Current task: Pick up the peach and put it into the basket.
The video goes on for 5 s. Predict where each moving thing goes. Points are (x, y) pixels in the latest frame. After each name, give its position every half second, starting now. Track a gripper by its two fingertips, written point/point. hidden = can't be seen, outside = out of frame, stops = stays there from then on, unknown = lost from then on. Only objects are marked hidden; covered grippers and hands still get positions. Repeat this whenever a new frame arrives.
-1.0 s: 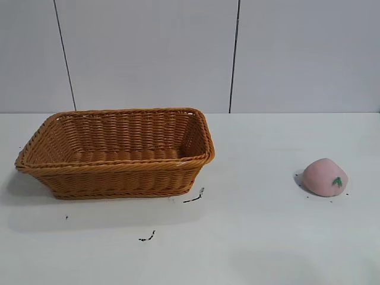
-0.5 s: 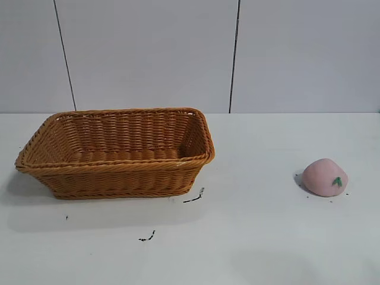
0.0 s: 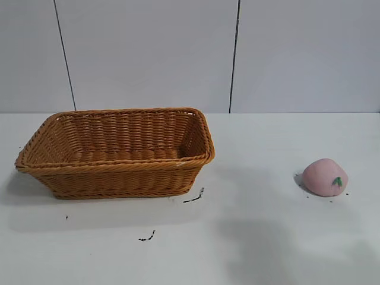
pink peach with green leaf: (325, 178) (325, 178) (325, 178) (326, 178) (330, 166) (326, 65) (214, 33) (173, 80) (139, 132) (136, 151) (136, 151)
black robot gripper: outside (360, 117)/(379, 115) (315, 162)/(360, 159) (303, 181)/(348, 178) (322, 169)/(336, 163) (318, 69)/(331, 65) (207, 38)/(220, 34) (161, 86)/(180, 79) (123, 140)/(148, 130) (114, 128)/(165, 111) (201, 69)/(249, 66)

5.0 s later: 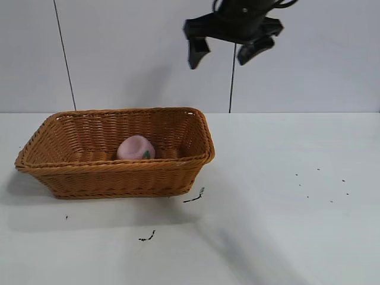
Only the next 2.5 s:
black robot gripper: (193, 69)/(241, 65) (290, 75)/(341, 75) (311, 103)/(368, 101) outside outside outside

